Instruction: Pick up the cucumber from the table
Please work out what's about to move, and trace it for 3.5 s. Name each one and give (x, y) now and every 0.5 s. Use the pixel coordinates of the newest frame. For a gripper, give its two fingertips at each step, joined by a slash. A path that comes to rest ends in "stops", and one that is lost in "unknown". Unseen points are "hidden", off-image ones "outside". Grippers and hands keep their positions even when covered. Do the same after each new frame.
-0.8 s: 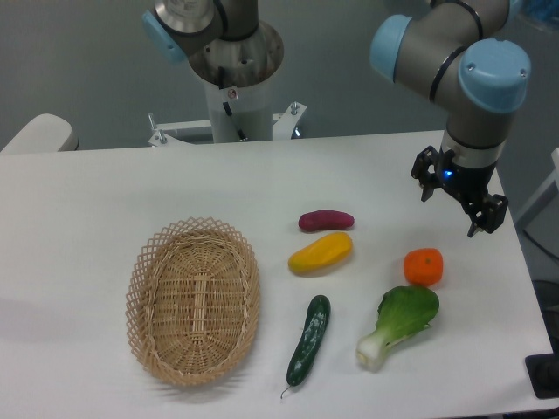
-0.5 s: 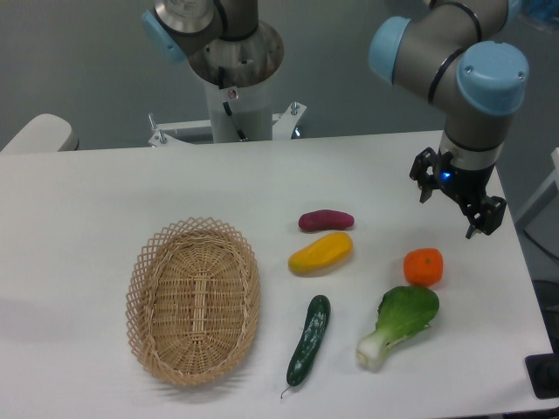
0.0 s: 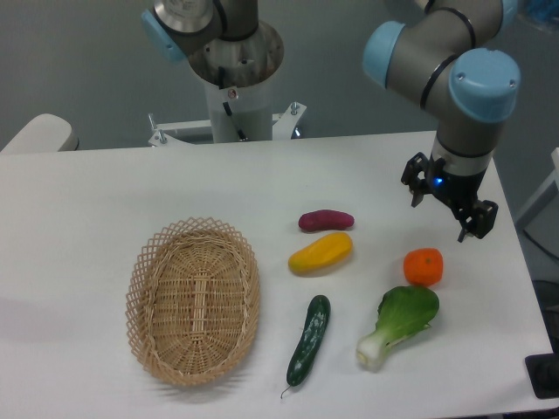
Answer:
dark green cucumber: (309, 340) (309, 340) (309, 340) (309, 340) (309, 340) (310, 336) (311, 331) (312, 326)
gripper: (461, 235)/(419, 203) (430, 249)/(386, 218) (366, 290)/(317, 271) (340, 328)/(293, 313) (339, 337)/(294, 319) (330, 342)/(288, 325) (317, 340)/(306, 335) (327, 329)/(317, 324)

